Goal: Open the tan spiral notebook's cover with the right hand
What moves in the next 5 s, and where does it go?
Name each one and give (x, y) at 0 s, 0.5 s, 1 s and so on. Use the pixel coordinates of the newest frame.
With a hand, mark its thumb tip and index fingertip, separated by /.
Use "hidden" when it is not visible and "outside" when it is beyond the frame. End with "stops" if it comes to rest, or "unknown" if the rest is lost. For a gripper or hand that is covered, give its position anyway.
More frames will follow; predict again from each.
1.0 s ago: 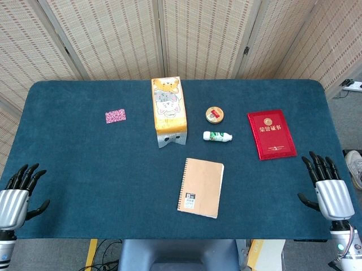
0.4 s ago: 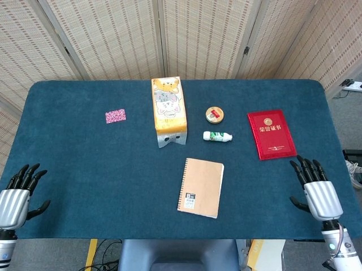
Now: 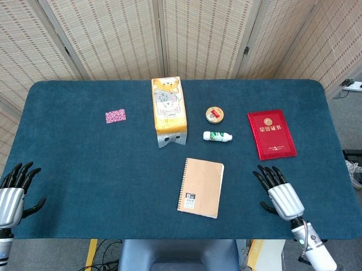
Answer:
tan spiral notebook: (201, 188) (201, 188) (201, 188) (201, 188) (201, 188) (201, 188) (199, 187) (194, 186) (193, 185) (190, 184) (179, 182)
left robot hand: (45, 198)/(41, 169) (41, 197)/(34, 167) (41, 197)/(34, 167) (41, 197)/(34, 167) (40, 197)/(33, 167) (39, 197)/(32, 167) (33, 196)/(24, 166) (22, 194)/(7, 164) outside outside outside
right robot hand: (261, 202)/(253, 172) (242, 200)/(233, 174) (231, 200)/(222, 174) (227, 197)/(217, 172) (223, 196)/(214, 171) (221, 193)/(211, 169) (219, 190)/(210, 167) (213, 189)/(201, 163) (202, 185)/(186, 158) (179, 176)/(162, 151) (160, 172)/(144, 146)

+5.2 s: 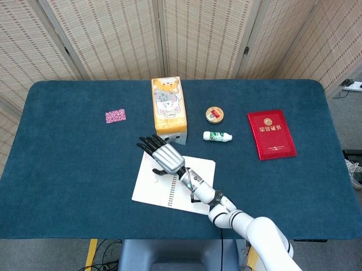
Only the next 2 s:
right robot hand: (153, 170)/(136, 144) (165, 167)/(148, 139) (219, 175)/(212, 144) (272, 182)/(276, 148) (315, 188)/(327, 151)

